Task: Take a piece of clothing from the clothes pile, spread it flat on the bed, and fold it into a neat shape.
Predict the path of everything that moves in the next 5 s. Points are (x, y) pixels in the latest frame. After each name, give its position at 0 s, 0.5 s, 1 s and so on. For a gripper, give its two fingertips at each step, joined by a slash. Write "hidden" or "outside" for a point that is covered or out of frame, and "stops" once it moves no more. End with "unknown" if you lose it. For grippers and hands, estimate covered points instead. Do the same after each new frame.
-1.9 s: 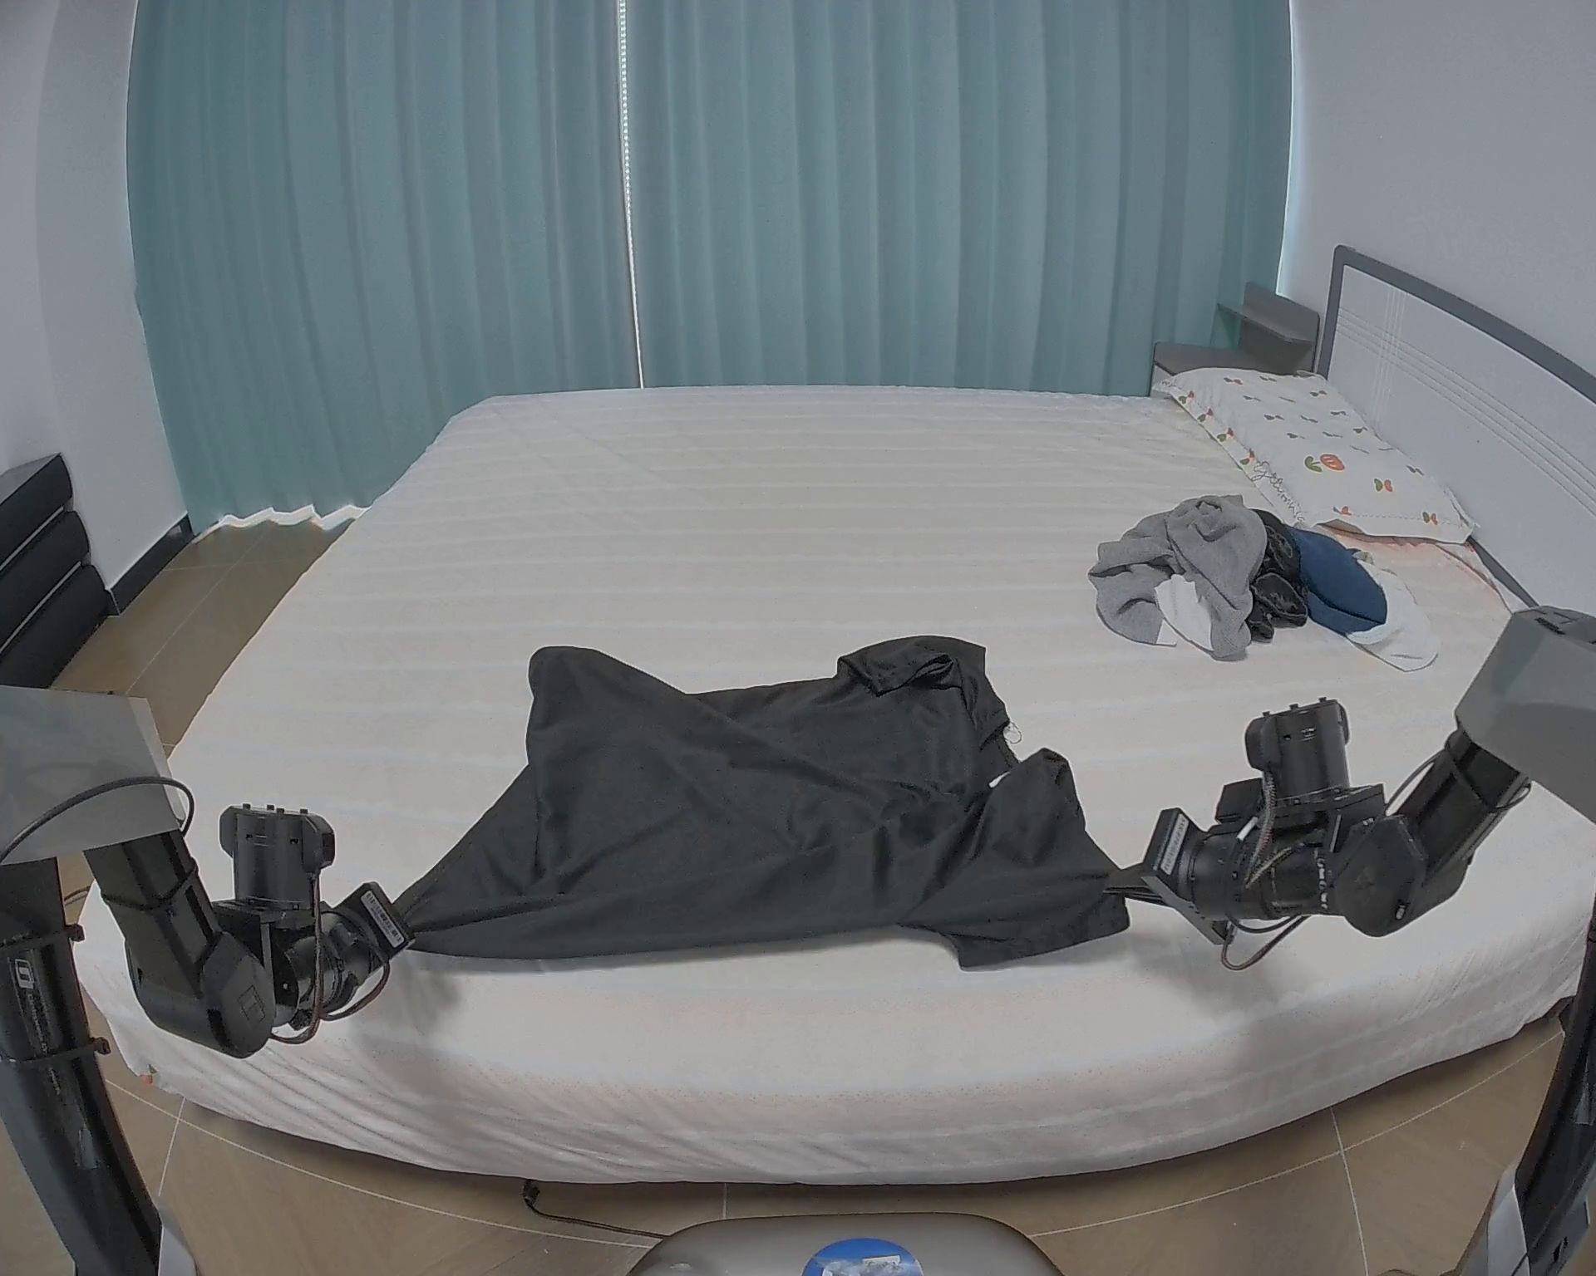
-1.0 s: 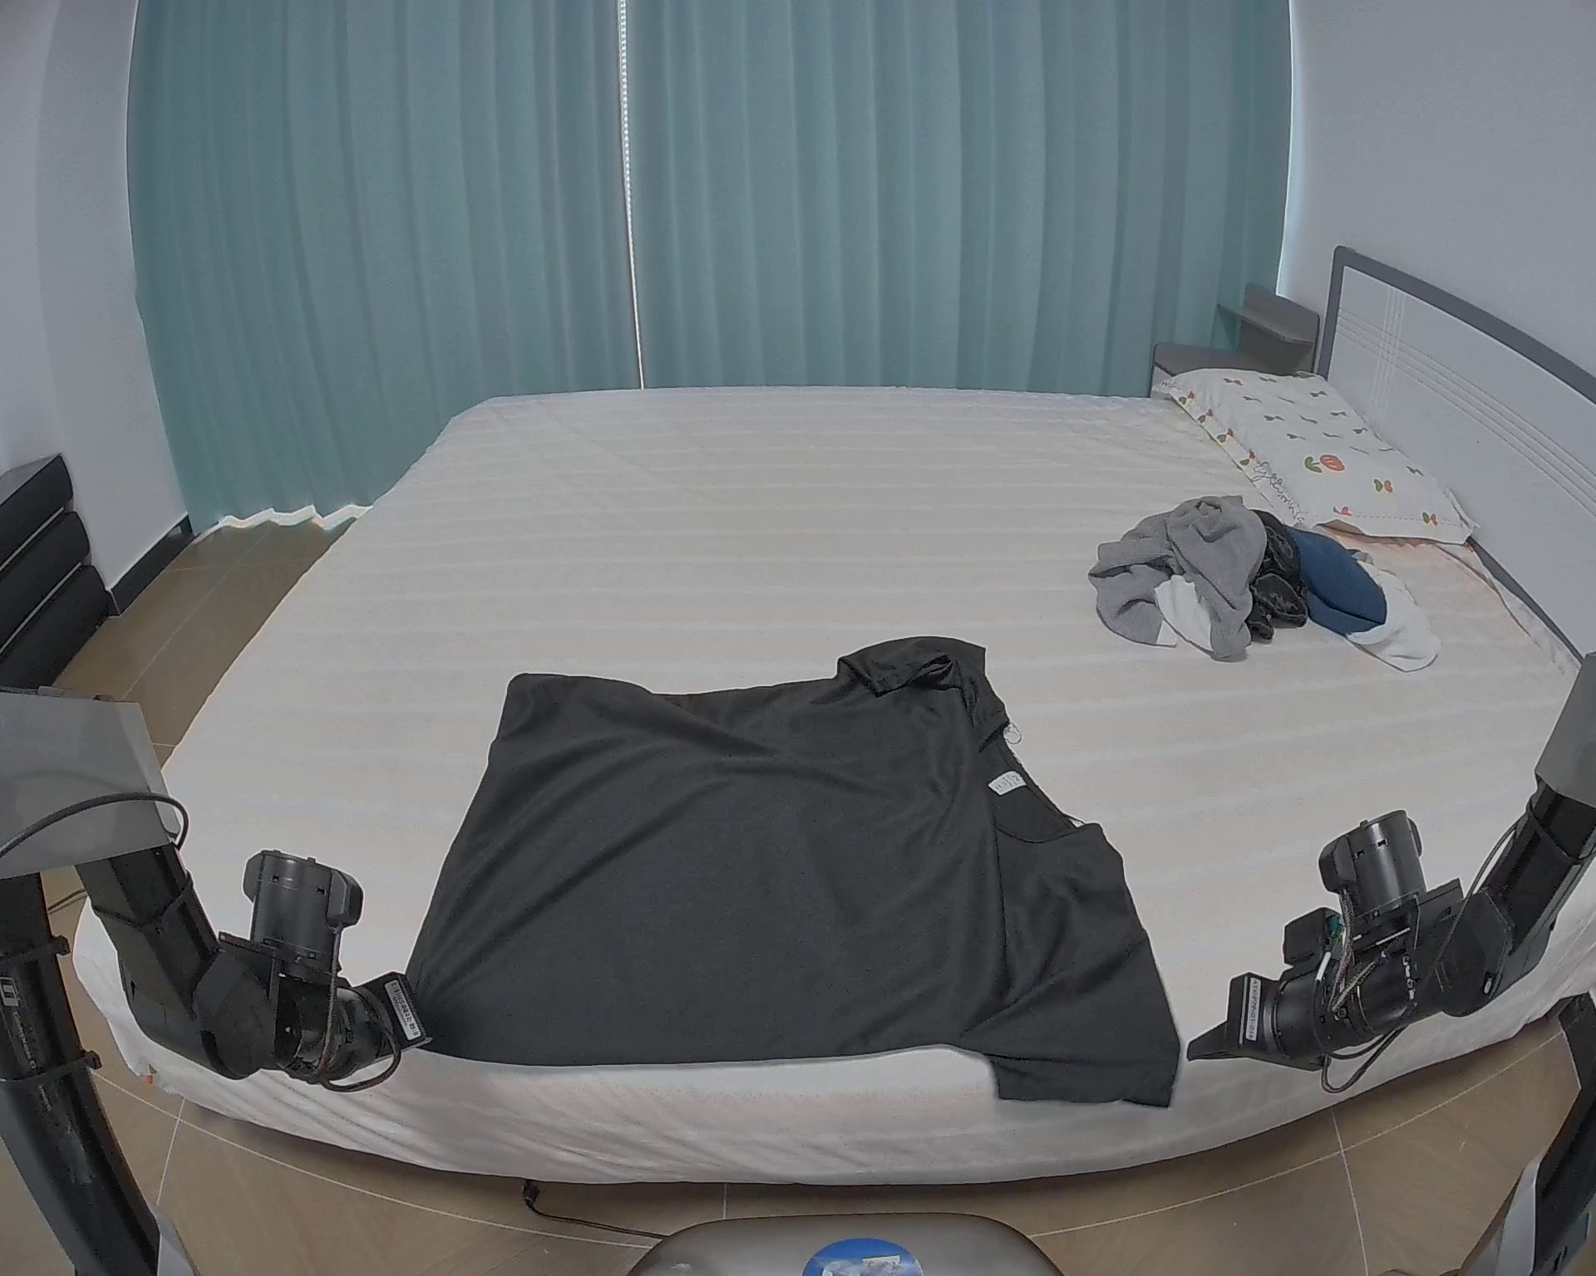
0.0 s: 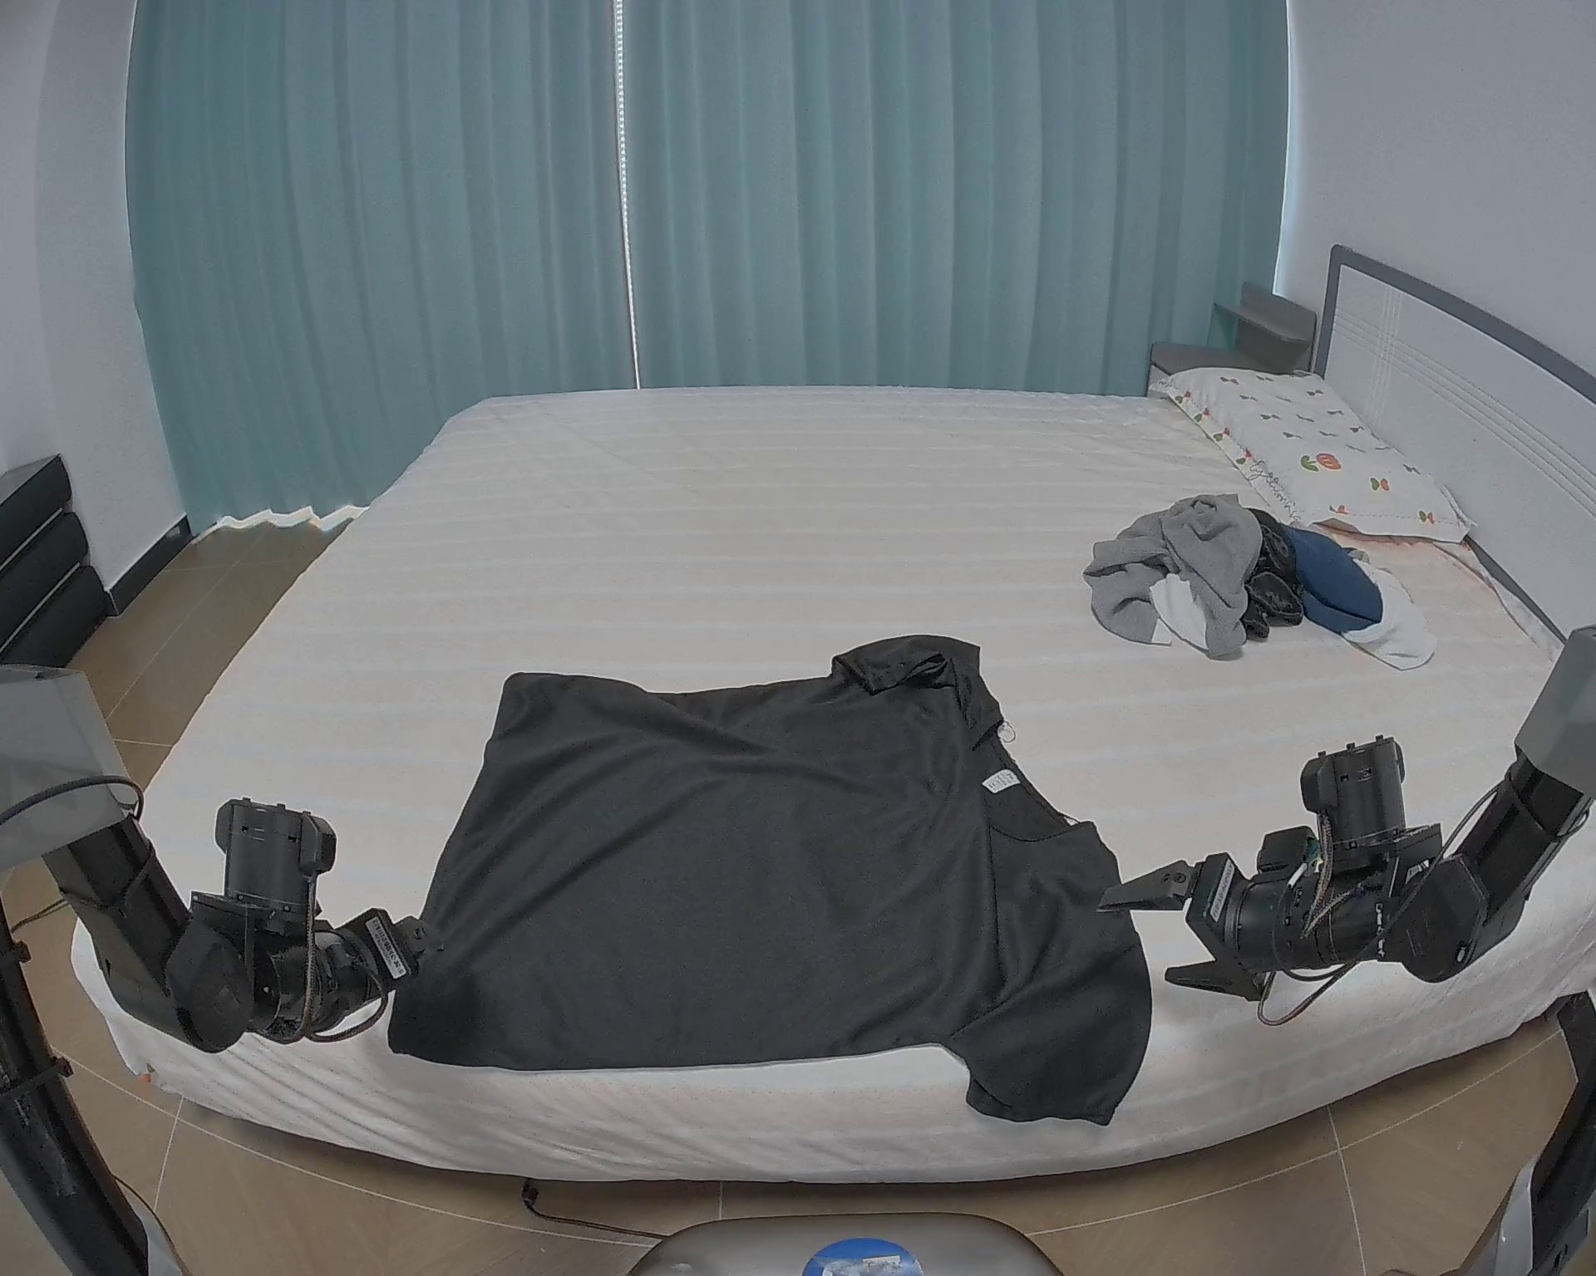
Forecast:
black T-shirt: (781, 880) (813, 887) (815, 942) (815, 967) stops
robot's left gripper: (344, 991)/(434, 942) (349, 975)/(431, 914) (362, 974)/(440, 907) (382, 927)/(450, 849) (433, 829)/(496, 753) (490, 785)/(541, 708) (525, 773)/(537, 756) (493, 755)/(496, 750) (479, 751)/(482, 746) stops
robot's right gripper: (1107, 893)/(1168, 963) (1103, 897)/(1165, 968) (1101, 886)/(1160, 960) (1100, 884)/(1158, 961) (1096, 889)/(1154, 966) (1079, 895)/(1139, 970) (1079, 892)/(1139, 967) (1032, 808)/(1093, 887) (935, 704)/(1007, 777) (908, 701)/(984, 761) (931, 640)/(999, 689)

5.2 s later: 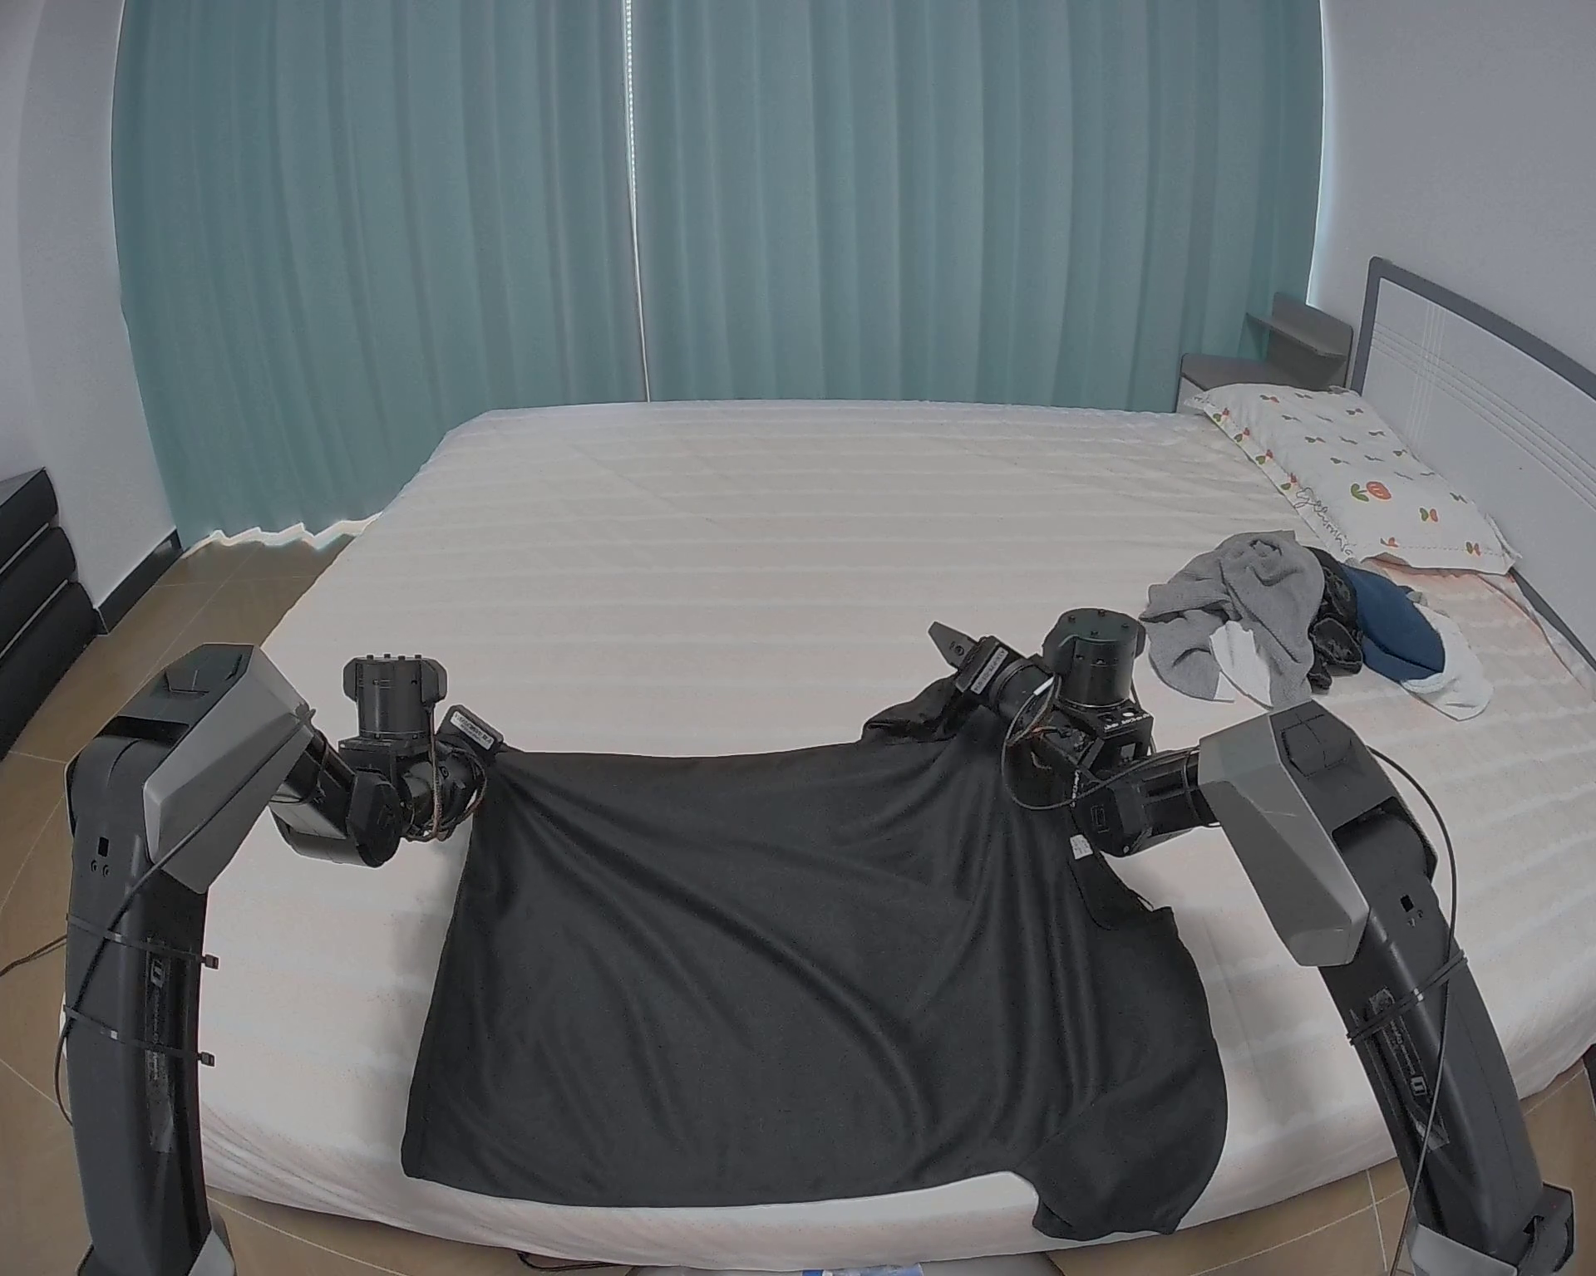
black T-shirt: (808, 967) (808, 961) (805, 954) (798, 949) (792, 948) (790, 946) (781, 923) (778, 923) (778, 931) (778, 932) (779, 918)
robot's left gripper: (482, 762)/(484, 758) (479, 748)/(481, 744) (463, 732)/(465, 727) (443, 727)/(445, 722) (430, 728)/(432, 724) (431, 719)/(433, 715) (425, 693)/(427, 689) (441, 707)/(443, 703) (433, 767)/(472, 689) (416, 761)/(457, 674) (396, 838)/(440, 742)
robot's right gripper: (953, 608)/(1021, 653) (991, 613)/(1052, 667) (1015, 627)/(1077, 680) (1008, 666)/(1071, 716) (980, 680)/(1042, 727) (1021, 696)/(1025, 699) (1050, 657)/(1054, 660) (1057, 658)/(1061, 661) (1014, 647)/(1082, 690) (1044, 645)/(1112, 699) (1081, 752)/(1149, 821)

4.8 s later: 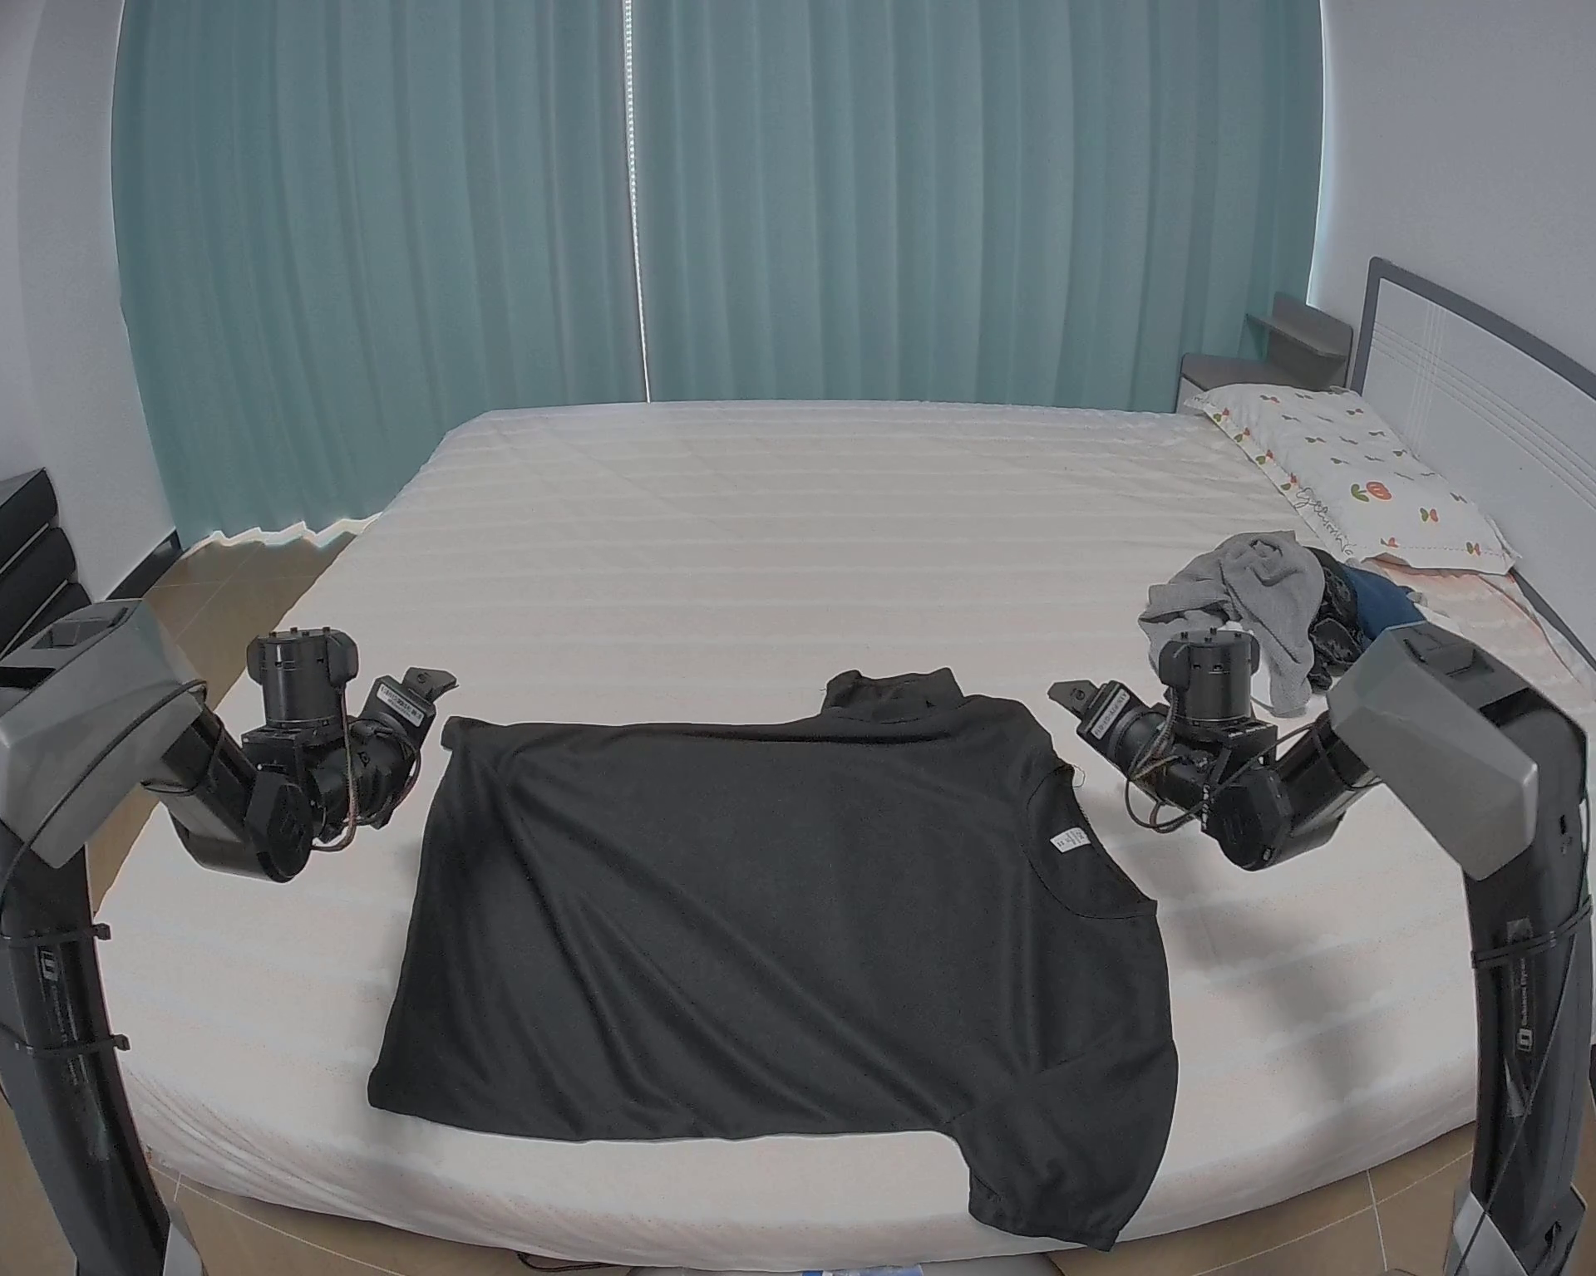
black T-shirt: (778, 932) (781, 903) (784, 880) (785, 869) (785, 865) (784, 865) (782, 865) (779, 866) (780, 872) (784, 883) (788, 893)
robot's left gripper: (404, 784)/(447, 692) (389, 935)/(432, 838) (391, 1000)/(443, 915) (390, 1010)/(443, 929) (400, 1002)/(430, 964) (391, 1013)/(395, 1010) (356, 1024)/(361, 1021) (348, 1032)/(353, 1030) (344, 1031)/(349, 1029) (341, 1035)/(346, 1033) (342, 1051)/(347, 1049)
robot's right gripper: (1063, 690)/(1130, 753) (1101, 868)/(1172, 938) (1109, 912)/(1180, 982) (1110, 913)/(1181, 983) (1111, 912)/(1182, 983) (1106, 938)/(1180, 1002) (1082, 974)/(1164, 1018) (1066, 998)/(1148, 1031) (1129, 1031)/(1133, 1032) (1169, 1056)/(1174, 1056) (1179, 1092)/(1184, 1091)

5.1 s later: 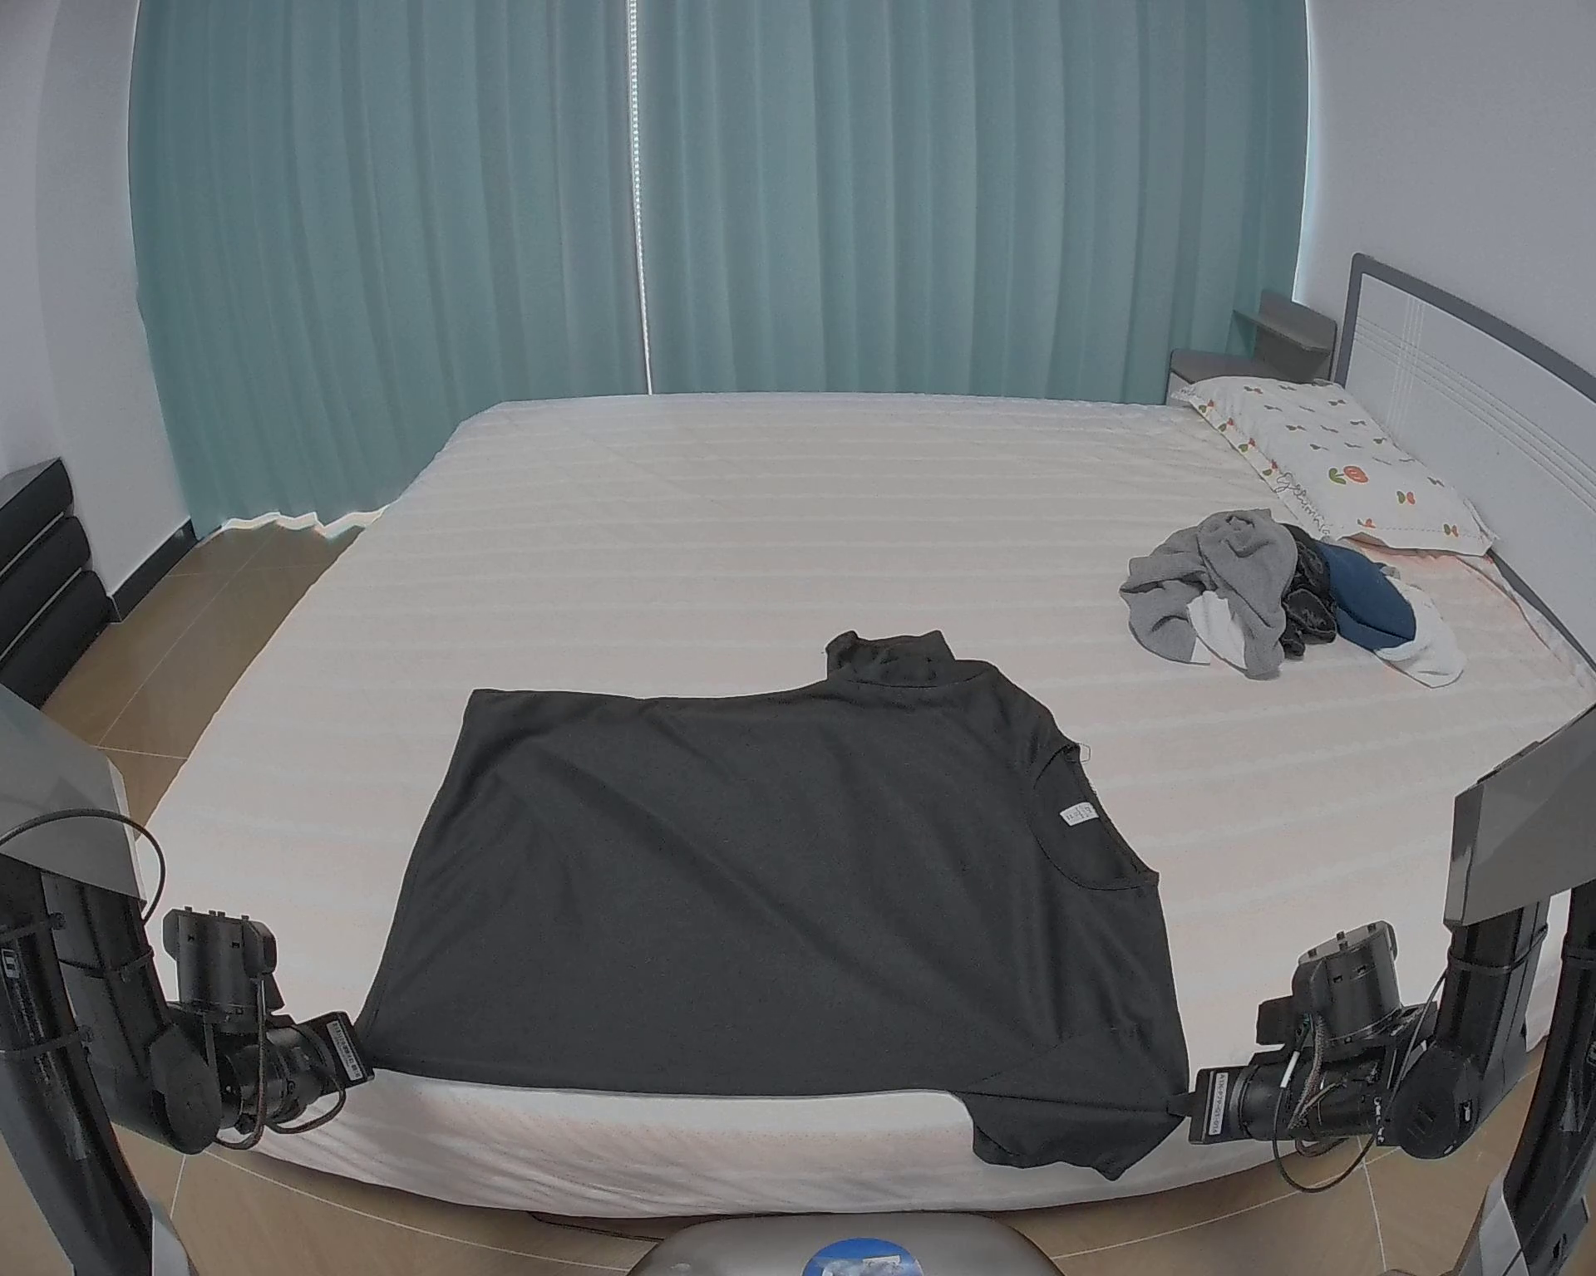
black T-shirt: (788, 895) (789, 896) (790, 897) (821, 900) (865, 912) (867, 925) (871, 951) stops
robot's left gripper: (344, 1056)/(349, 1055) (309, 1072)/(399, 1042) (302, 1029)/(389, 992) (300, 1015)/(384, 972) (312, 1003)/(388, 949) (318, 992)/(392, 936) (344, 935)/(410, 870) (423, 785)/(481, 711) (516, 772)/(571, 703) (537, 757)/(549, 743) (525, 731)/(528, 728)
robot's right gripper: (1178, 1094)/(1183, 1094) (1134, 1083)/(1215, 1080) (1143, 1010)/(1231, 1021) (1143, 997)/(1228, 1012) (1143, 972)/(1225, 996) (1141, 971)/(1223, 995) (1140, 966)/(1222, 992) (1135, 932)/(1209, 976) (1124, 922)/(1190, 977) stops

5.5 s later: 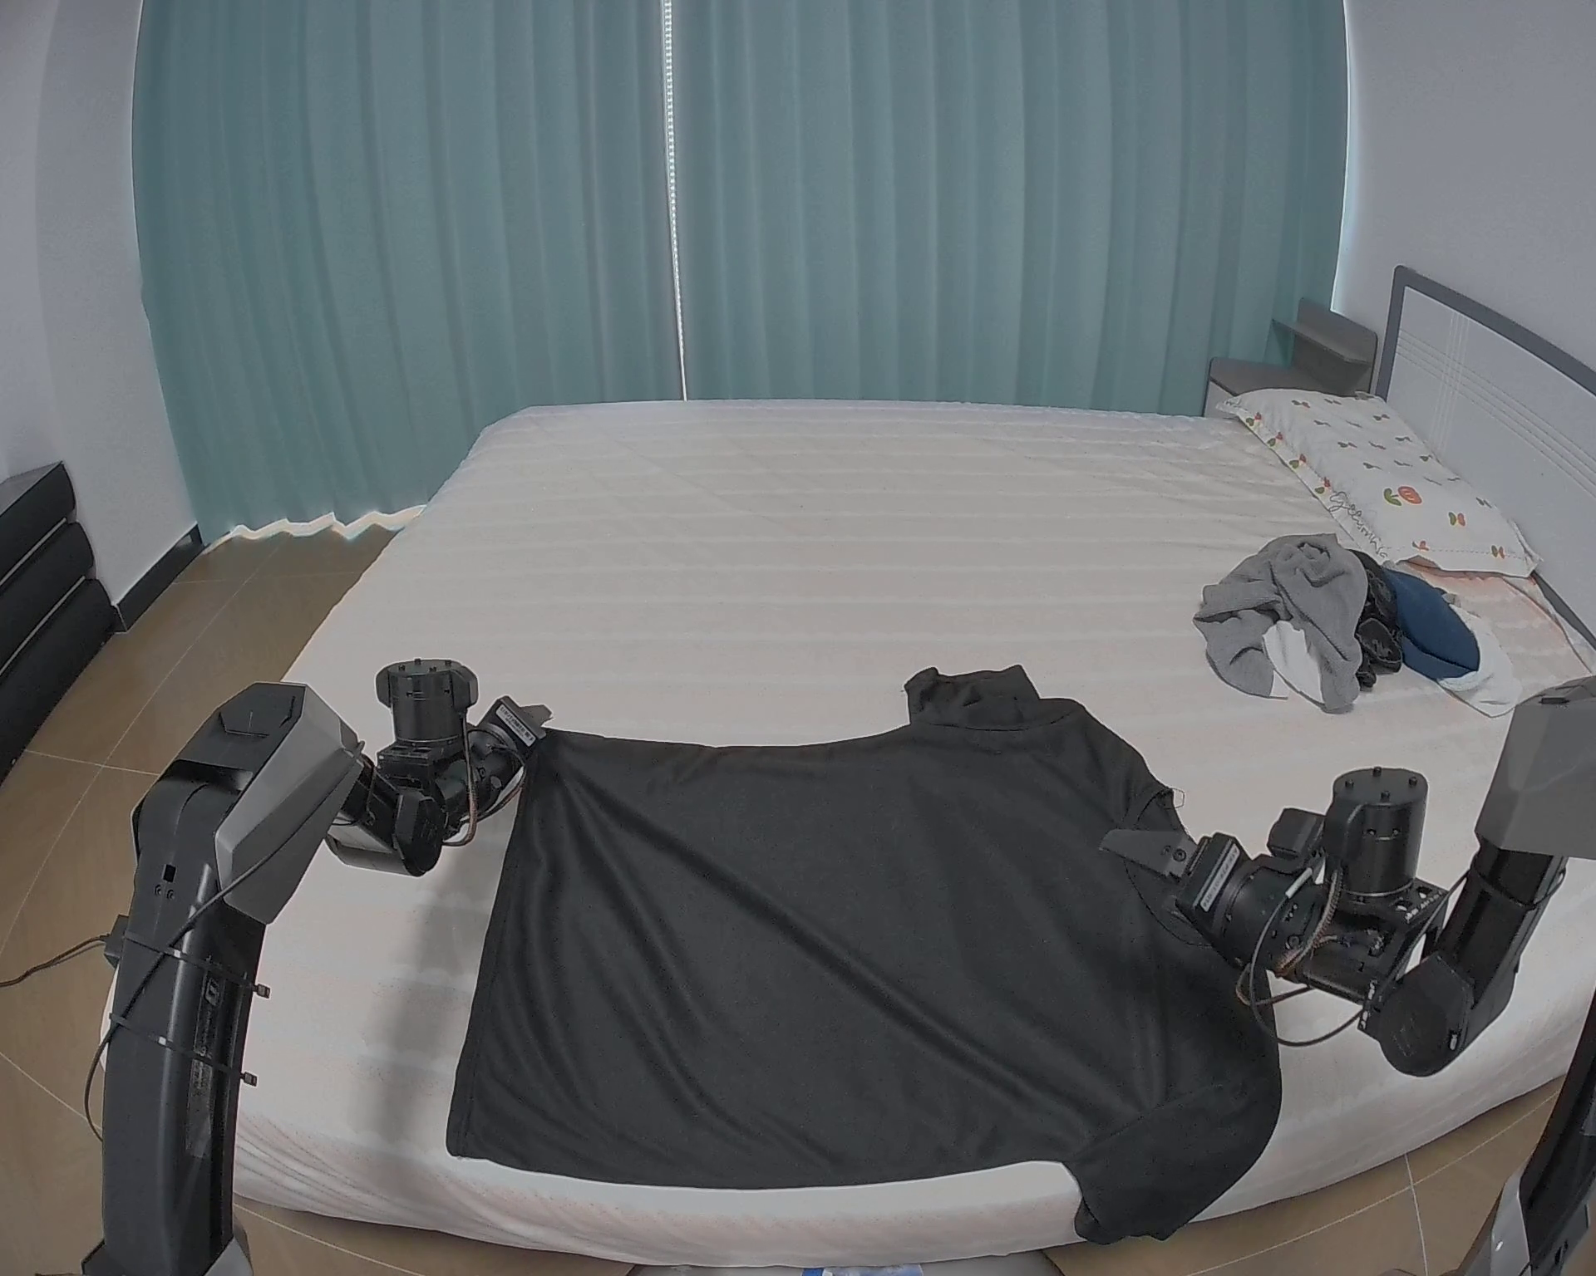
black T-shirt: (873, 960) (873, 960) (873, 960) (873, 960) (872, 948) (868, 897) (868, 887) stops
robot's left gripper: (509, 761)/(550, 710) (504, 772)/(556, 708) (504, 781)/(556, 716) (469, 771)/(517, 698) (432, 889)/(483, 808) (438, 1042)/(499, 978) (454, 1047)/(530, 1011) (474, 1050)/(554, 1023) (510, 1054)/(514, 1053) (478, 1069)/(482, 1067) (467, 1071)/(471, 1069)
robot's right gripper: (1109, 815)/(1167, 877) (1089, 700)/(1158, 747) (1097, 702)/(1166, 741) (1123, 736)/(1191, 784) (1169, 829)/(1236, 887) (1194, 914)/(1255, 974) (1195, 922)/(1256, 978) (1209, 907)/(1265, 966) (1212, 909)/(1269, 969) (1211, 953)/(1278, 998) (1201, 979)/(1272, 1008)

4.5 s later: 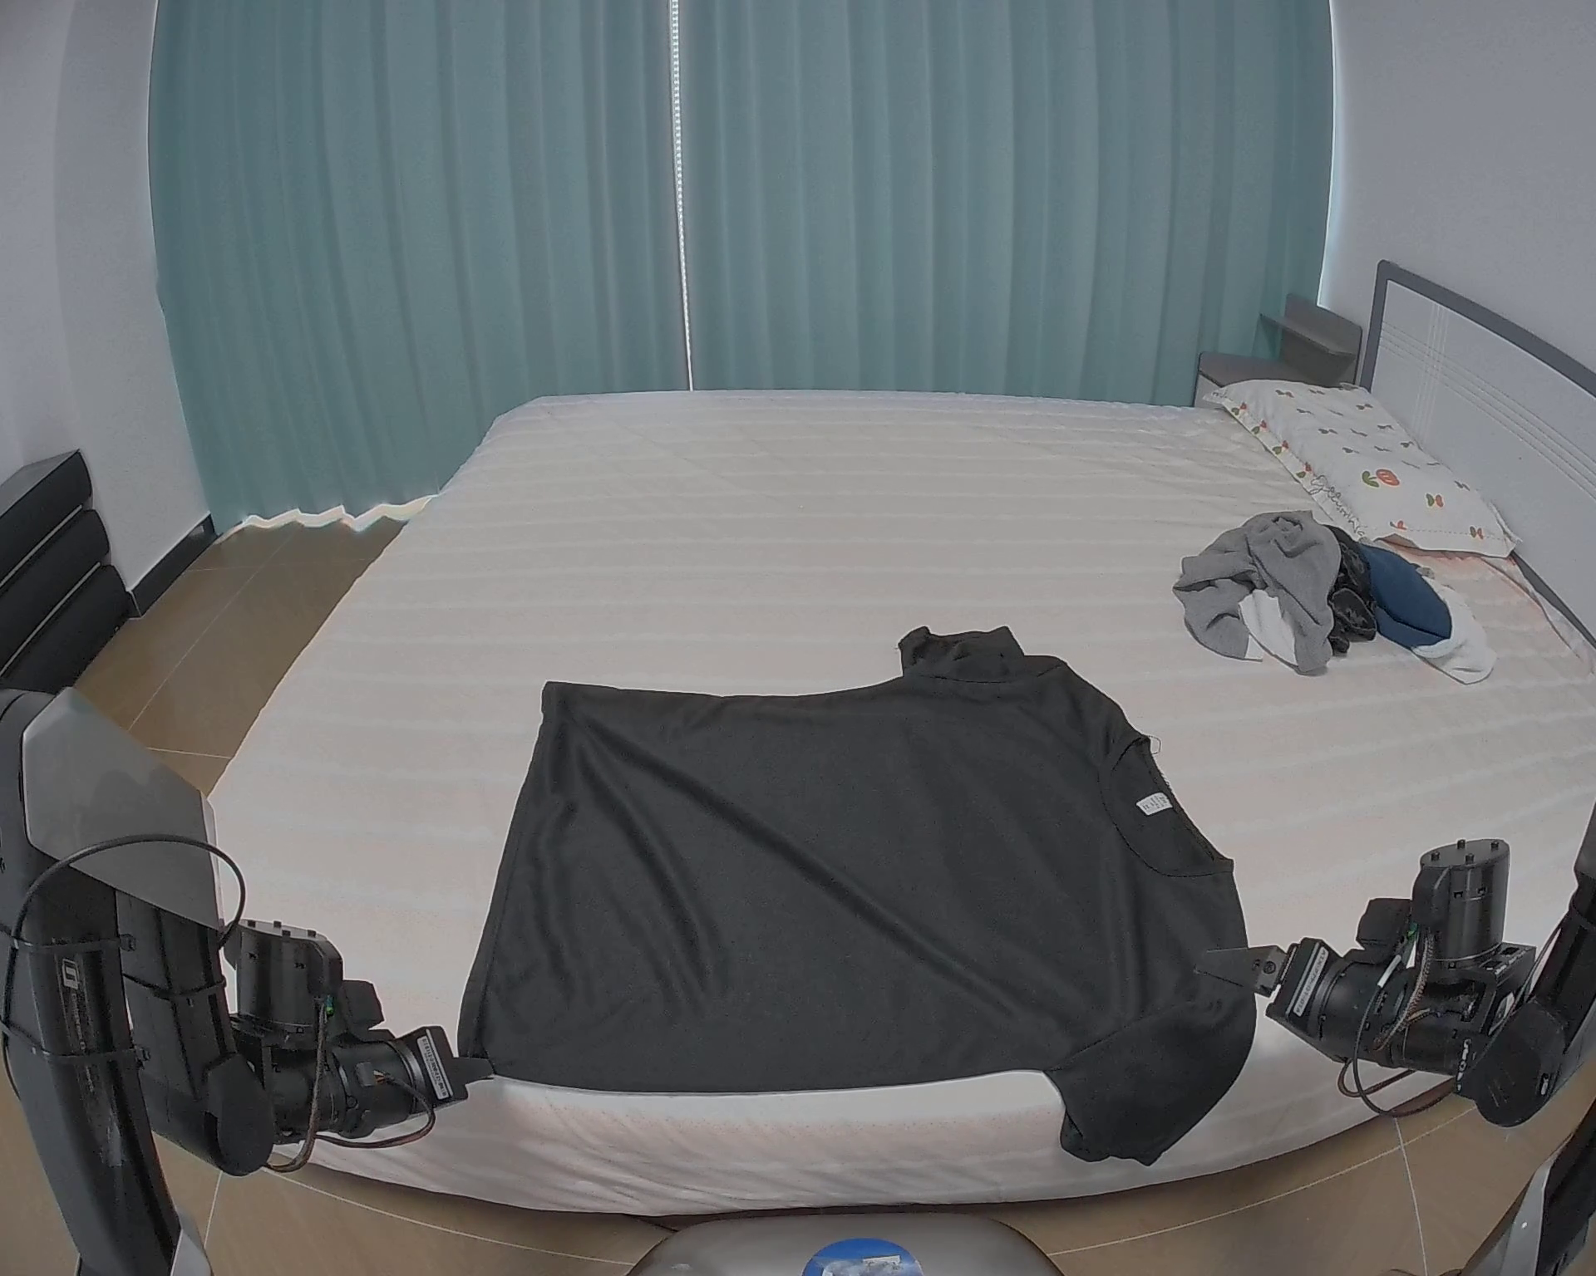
robot's right gripper: (1211, 953)/(1278, 998) (1201, 979)/(1272, 1008) (1168, 974)/(1239, 1001) (1203, 962)/(1271, 994) (1197, 983)/(1267, 1010) (1228, 957)/(1232, 959) (1215, 909)/(1220, 912) (1187, 938)/(1254, 953) (1182, 980)/(1246, 985) (1168, 981)/(1228, 991) (1220, 1007)/(1224, 1007)

